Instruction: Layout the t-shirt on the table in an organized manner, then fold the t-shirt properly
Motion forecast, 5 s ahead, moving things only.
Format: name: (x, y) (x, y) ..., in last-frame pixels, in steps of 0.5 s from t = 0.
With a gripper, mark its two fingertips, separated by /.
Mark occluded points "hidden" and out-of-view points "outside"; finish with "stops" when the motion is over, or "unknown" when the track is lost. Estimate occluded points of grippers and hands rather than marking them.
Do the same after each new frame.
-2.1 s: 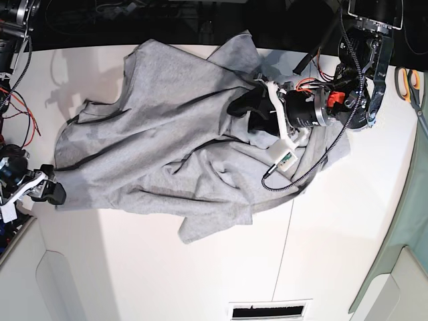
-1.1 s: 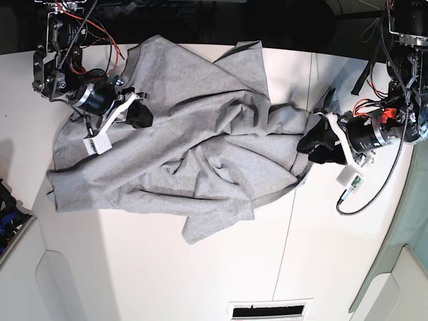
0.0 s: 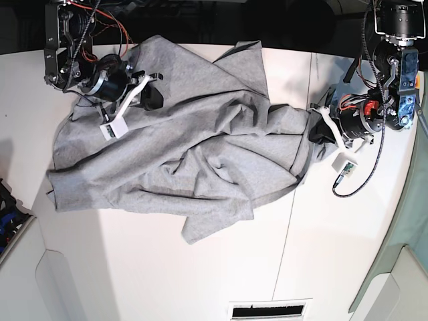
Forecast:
grey t-shirt: (183, 139) (179, 137) (173, 135) (184, 138) (184, 138) (184, 138) (184, 139) (183, 139) (187, 132) (190, 126) (190, 126)
robot's left gripper: (307, 141)/(306, 141) (348, 172)/(347, 172) (355, 183)/(354, 182) (376, 195)/(375, 195) (367, 219)/(354, 216) (289, 188)/(288, 188) (323, 195)/(322, 195) (314, 170)/(313, 170) (313, 153)/(312, 153) (300, 199)/(299, 199) (284, 181)/(284, 181)
robot's right gripper: (163, 110)/(162, 110) (126, 87)/(126, 88) (69, 122)/(68, 123) (78, 128)/(77, 128) (98, 153)/(98, 153) (125, 169)/(125, 169) (102, 159)/(102, 159) (103, 140)/(103, 140) (102, 138)/(102, 138) (62, 203)/(48, 199) (67, 186)/(54, 183)

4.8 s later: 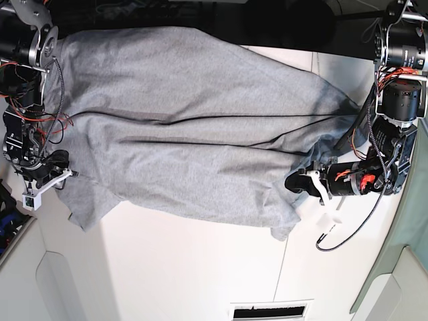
grey t-shirt: (190, 126) (190, 126) (191, 125) (198, 121) (198, 120) (198, 121) (199, 122) (196, 122) (189, 128) stops
robot's left gripper: (286, 184)/(285, 184) (284, 180)/(284, 180) (286, 163)/(286, 162) (286, 163)/(286, 163) (287, 163)/(286, 163) (287, 163)/(286, 163) (287, 163)/(286, 163) (287, 163)/(286, 163) (285, 179)/(285, 178) (272, 171)/(272, 170) (287, 174)/(287, 174)
robot's right gripper: (65, 191)/(52, 188) (76, 183)/(75, 183) (84, 181)/(83, 181) (95, 122)/(94, 122) (81, 152)/(66, 152) (63, 150)/(48, 145) (82, 171)/(67, 165) (79, 211)/(79, 211) (89, 245)/(89, 245) (55, 197)/(41, 191) (54, 197)/(51, 196)

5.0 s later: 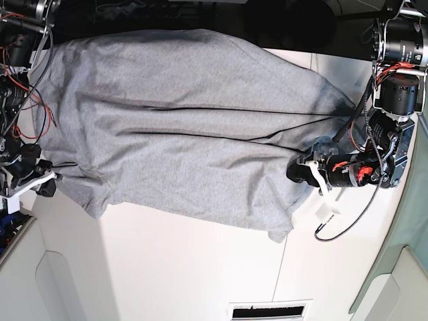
grey t-shirt: (187, 126) (187, 126) (187, 126) (187, 133) (182, 136) (182, 136) (182, 136) (184, 137) (186, 138) (188, 144) (188, 144)
robot's left gripper: (287, 174)/(287, 174) (285, 190)/(285, 190) (289, 183)/(289, 183) (317, 203)/(309, 202) (321, 220)/(307, 217) (333, 165)/(321, 163) (322, 171)/(304, 167) (328, 173)/(326, 172) (329, 193)/(328, 193) (332, 220)/(331, 220) (350, 190)/(341, 188)
robot's right gripper: (54, 197)/(51, 196) (78, 142)/(78, 142) (101, 130)/(101, 130) (86, 148)/(86, 147) (77, 187)/(77, 187) (29, 155)/(23, 152) (28, 114)/(16, 106) (47, 120)/(46, 119) (45, 167)/(44, 166) (42, 204)/(41, 203) (37, 160)/(28, 155)

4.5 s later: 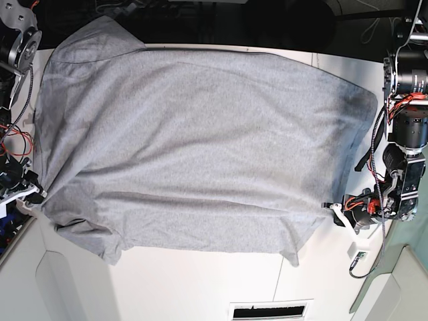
grey t-shirt: (188, 144) (188, 144) (188, 145) (186, 150) (184, 166) (183, 174) (182, 172) stops
robot's left gripper: (332, 220)/(331, 220) (350, 190)/(341, 188) (351, 144)/(340, 141) (345, 146)/(344, 146) (321, 173)/(320, 173) (336, 164)/(328, 163) (340, 143)/(331, 140) (348, 117)/(340, 116) (347, 120)/(340, 122) (345, 118)/(339, 120) (378, 126)/(370, 129)
robot's right gripper: (42, 204)/(41, 203) (37, 160)/(28, 155) (53, 117)/(44, 114) (63, 133)/(62, 133) (41, 186)/(40, 186) (40, 182)/(38, 181) (21, 152)/(14, 147) (34, 98)/(23, 93) (58, 99)/(49, 93) (80, 104)/(71, 98) (88, 104)/(78, 98)

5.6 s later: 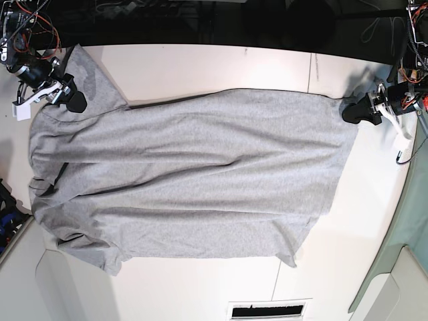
grey t-shirt: (182, 171) (182, 169) (182, 162) (182, 155) (181, 170) (180, 180) stops
robot's left gripper: (350, 108)/(341, 110) (336, 98)/(336, 98) (357, 100)/(356, 100) (379, 98)/(378, 98) (363, 122)/(362, 122) (351, 154)/(350, 154) (353, 161)/(342, 161) (361, 125)/(354, 126) (351, 102)/(340, 104) (346, 134)/(335, 139) (335, 157)/(323, 161)
robot's right gripper: (89, 103)/(79, 98) (87, 95)/(87, 95) (76, 75)/(76, 75) (60, 55)/(60, 55) (50, 118)/(50, 118) (61, 159)/(61, 159) (66, 164)/(54, 161) (11, 114)/(3, 107) (25, 98)/(15, 86) (36, 114)/(26, 102) (47, 124)/(37, 112)

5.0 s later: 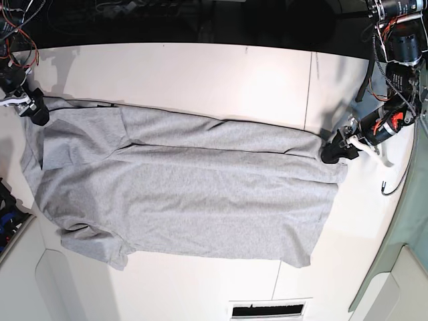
grey t-shirt: (179, 182) (179, 182) (182, 149) (183, 135) stops
robot's left gripper: (335, 157)/(323, 161) (319, 158)/(317, 158) (341, 110)/(340, 110) (349, 92)/(342, 90) (351, 121)/(338, 113) (347, 128)/(331, 116) (353, 163)/(336, 159) (352, 193)/(335, 199) (333, 192)/(316, 199) (311, 188)/(310, 188) (330, 181)/(329, 181)
robot's right gripper: (47, 124)/(37, 112) (48, 116)/(47, 116) (36, 88)/(35, 87) (38, 80)/(33, 78) outside (6, 212)/outside (39, 176)/(25, 170) (63, 185)/(50, 178) (78, 188)/(65, 182) (71, 189)/(70, 189) (36, 179)/(35, 179)

